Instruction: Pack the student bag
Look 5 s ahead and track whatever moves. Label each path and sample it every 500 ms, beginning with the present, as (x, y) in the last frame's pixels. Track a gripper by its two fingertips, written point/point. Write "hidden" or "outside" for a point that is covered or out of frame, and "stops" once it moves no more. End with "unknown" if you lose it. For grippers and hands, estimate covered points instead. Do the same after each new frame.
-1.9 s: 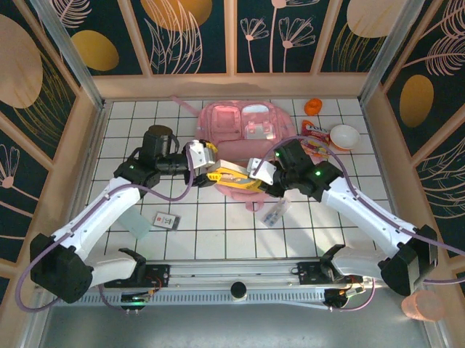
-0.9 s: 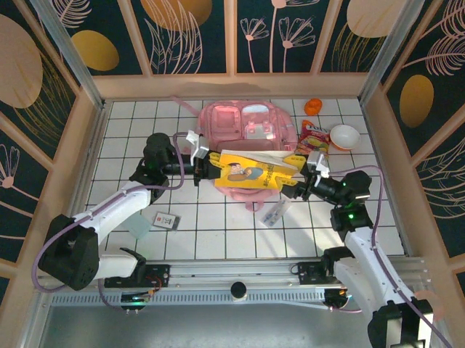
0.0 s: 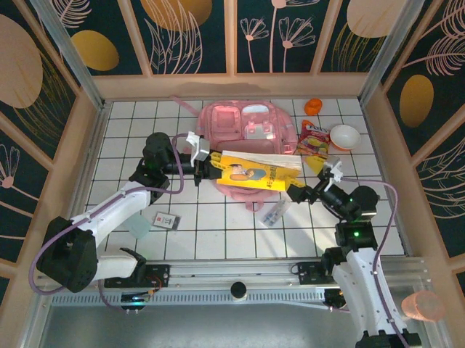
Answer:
yellow book: (259, 172) (268, 168) (283, 151) (310, 152) (310, 152) (309, 153) (312, 152) (304, 153) (274, 158) (256, 151) (243, 142)
pink backpack: (246, 150) (246, 150) (246, 150) (246, 150) (246, 150) (241, 151) (234, 153) stops
robot's left gripper: (232, 164)/(232, 166) (237, 161)/(237, 164) (229, 140)/(237, 159) (240, 154)/(245, 175) (240, 154)/(242, 175) (239, 163)/(239, 164) (224, 167)/(224, 167) (225, 131)/(225, 131) (228, 125)/(228, 125) stops
robot's right gripper: (286, 176)/(304, 160) (283, 180)/(286, 172) (297, 165)/(299, 163) (314, 167)/(316, 168) (314, 168)/(316, 169) (313, 168)/(316, 169) (310, 167)/(312, 168) (319, 165)/(321, 167) (278, 172)/(279, 174) (261, 165)/(262, 168) (244, 151)/(245, 153)

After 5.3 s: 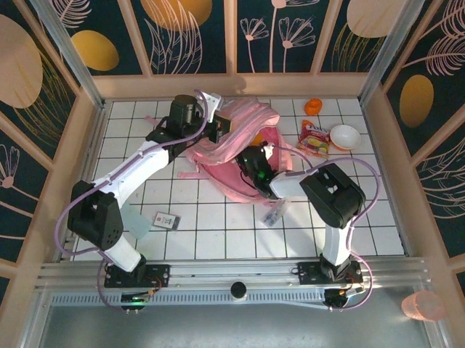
pink backpack: (235, 150) (235, 150) (232, 149) (229, 147) (226, 146) (226, 146) (226, 146) (226, 146) (227, 141) (233, 131) (235, 131)
robot's left gripper: (230, 121)/(230, 121) (229, 119)/(229, 119) (228, 119)/(228, 119) (227, 145)/(228, 145) (231, 170)/(232, 173) (190, 122)/(206, 131) (168, 145)/(182, 144) (169, 145)/(182, 144) (171, 146)/(183, 145) (177, 156)/(187, 157) (191, 159)/(200, 162)
robot's right gripper: (239, 148)/(240, 150) (240, 153)/(244, 163) (248, 161)/(256, 177) (274, 153)/(286, 165) (272, 157)/(289, 164) (247, 163)/(265, 151) (230, 197)/(234, 175) (234, 197)/(235, 181) (237, 179)/(237, 177) (251, 146)/(251, 143) (251, 144)/(252, 142)

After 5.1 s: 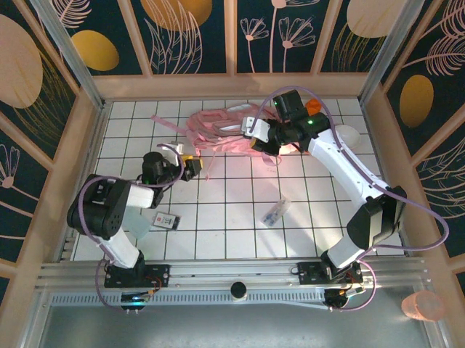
pink backpack: (235, 131) (235, 131) (234, 131) (230, 131) (226, 131) (223, 133) (223, 137) stops
robot's left gripper: (192, 158)/(201, 160) (197, 153)/(203, 156) (202, 151)/(202, 151) (204, 153)/(204, 153) (209, 157)/(209, 157) (218, 163)/(218, 163) (221, 166)/(221, 166) (217, 178)/(217, 178) (217, 179)/(217, 179) (224, 184)/(224, 184) (236, 185)/(236, 185)
robot's right gripper: (251, 144)/(252, 142) (251, 144)/(251, 142) (251, 144)/(251, 141) (250, 149)/(250, 147) (237, 148)/(238, 146) (230, 156)/(231, 154) (234, 166)/(243, 156) (252, 175)/(263, 181) (253, 181)/(259, 187) (251, 181)/(254, 184) (249, 182)/(252, 184)

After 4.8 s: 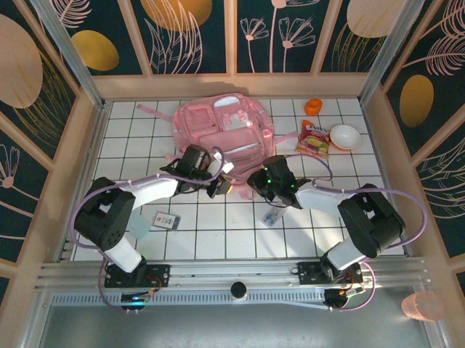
robot's left gripper: (232, 186)/(232, 186) (237, 185)/(240, 188) (219, 159)/(227, 174) (215, 162)/(219, 181) (219, 168)/(220, 186) (226, 169)/(227, 181) (229, 178)/(229, 180) (233, 179)/(233, 179) stops
robot's right gripper: (249, 182)/(252, 184) (247, 182)/(251, 185) (245, 174)/(250, 176) (246, 167)/(252, 169) (244, 172)/(251, 173) (240, 181)/(247, 181) (240, 186)/(247, 187) (235, 184)/(242, 184) (239, 180)/(245, 180) (241, 178)/(245, 178) (257, 176)/(258, 176)

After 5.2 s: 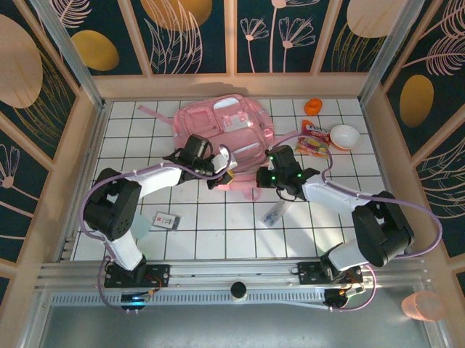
pink backpack: (224, 141) (221, 146) (221, 146) (220, 147) (217, 148) (217, 148) (216, 148) (216, 150) (214, 151) (213, 154) (212, 156)
robot's left gripper: (232, 176)/(232, 176) (208, 170)/(212, 183) (225, 184)/(225, 188) (222, 180)/(222, 180) (206, 172)/(208, 185) (222, 184)/(223, 187) (215, 180)/(215, 180) (222, 175)/(227, 191) (230, 175)/(234, 184) (228, 182)/(228, 182) (227, 183)/(227, 183)
robot's right gripper: (259, 177)/(259, 177) (235, 190)/(235, 190) (235, 191)/(235, 191) (244, 184)/(244, 184) (230, 190)/(230, 190) (230, 190)/(230, 190) (246, 180)/(246, 180) (246, 182)/(246, 182) (244, 182)/(244, 182) (256, 174)/(256, 174) (258, 160)/(258, 160)

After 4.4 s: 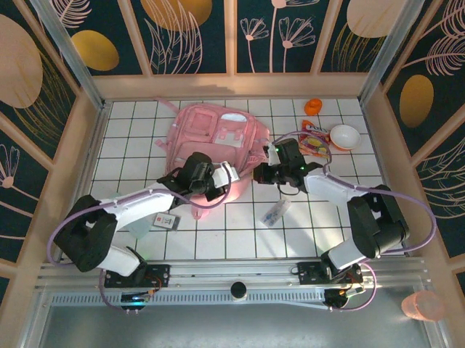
pink backpack: (214, 154) (212, 156) (211, 158) (209, 159) (209, 157) (209, 156) (210, 154) (211, 155) (211, 159) (210, 165) (210, 166)
robot's left gripper: (229, 181)/(229, 181) (227, 183)/(227, 183) (221, 172)/(226, 186) (204, 166)/(208, 187) (210, 174)/(211, 179) (211, 149)/(211, 149) (210, 146)/(210, 146) (214, 142)/(214, 142) (211, 151)/(211, 151) (209, 170)/(209, 170) (209, 171)/(209, 171)
robot's right gripper: (254, 175)/(254, 175) (259, 161)/(260, 161) (262, 151)/(272, 152) (253, 152)/(264, 145) (251, 159)/(262, 149) (265, 155)/(276, 146) (229, 171)/(235, 159) (226, 187)/(233, 179) (234, 184)/(242, 172) (257, 154)/(265, 141) (253, 161)/(256, 148)

